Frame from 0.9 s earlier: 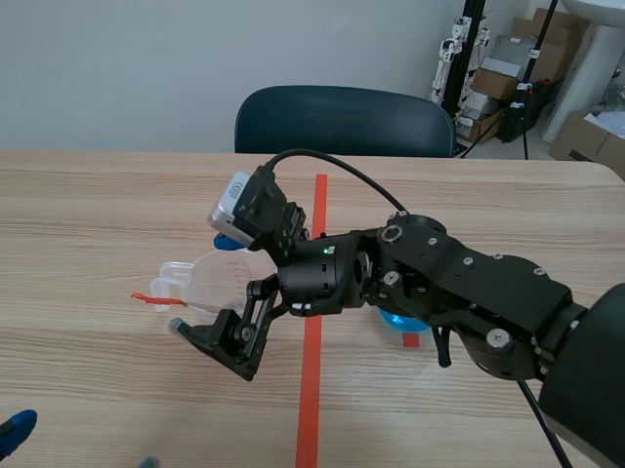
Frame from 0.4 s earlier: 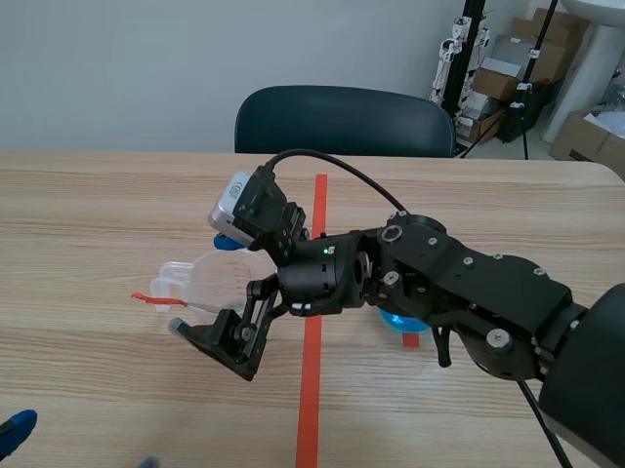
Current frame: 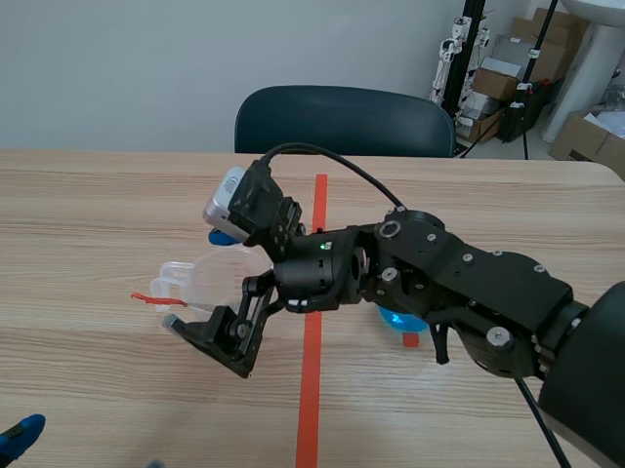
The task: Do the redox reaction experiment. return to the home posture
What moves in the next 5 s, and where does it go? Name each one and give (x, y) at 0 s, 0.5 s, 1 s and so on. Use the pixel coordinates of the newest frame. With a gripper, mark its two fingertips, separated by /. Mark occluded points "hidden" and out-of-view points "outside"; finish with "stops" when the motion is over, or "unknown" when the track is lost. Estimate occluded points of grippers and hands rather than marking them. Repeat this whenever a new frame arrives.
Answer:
robot's left gripper: (29, 426)/(137, 464) outside outside outside outside outside/(73, 234) (34, 116)/(139, 236) (37, 121)/(138, 240) (39, 129)/(137, 243) stops
robot's right gripper: (173, 313)/(215, 236) (130, 304)/(170, 208) (128, 274)/(154, 135) (246, 143)/(316, 33) (374, 107)/(468, 10) (461, 76)/outside (487, 190)/(598, 88) (498, 213)/(609, 114) (504, 206)/(619, 107) stops

